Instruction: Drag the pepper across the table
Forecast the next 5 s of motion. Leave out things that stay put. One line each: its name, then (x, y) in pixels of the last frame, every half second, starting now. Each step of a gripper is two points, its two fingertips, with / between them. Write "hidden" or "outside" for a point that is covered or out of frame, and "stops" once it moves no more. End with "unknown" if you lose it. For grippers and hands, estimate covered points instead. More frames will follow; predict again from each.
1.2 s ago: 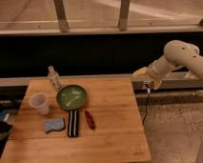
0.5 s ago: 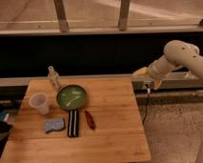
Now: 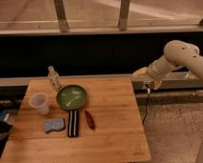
robot's right gripper: (133, 78)/(153, 88) (133, 78)/(153, 88) (133, 77)/(153, 86) (116, 80)/(137, 84) (104, 91)/(125, 92) (95, 96)/(115, 95) (95, 96)/(115, 95) (86, 100)/(106, 97) (87, 103)/(107, 101) (87, 107)/(107, 103) (87, 107)/(107, 103)

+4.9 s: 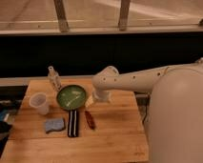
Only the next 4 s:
red chili pepper: (90, 120) (90, 120) (90, 120) (90, 120) (91, 121) (95, 121) (103, 117) (110, 113) (119, 111)
robot's right gripper: (88, 107)/(107, 103) (85, 110)/(104, 105) (83, 114)/(102, 108) (83, 116)/(102, 111) (87, 117)/(101, 113) (93, 116)/(96, 115) (98, 113)/(99, 112) (110, 108)/(111, 107) (118, 106)/(120, 106)

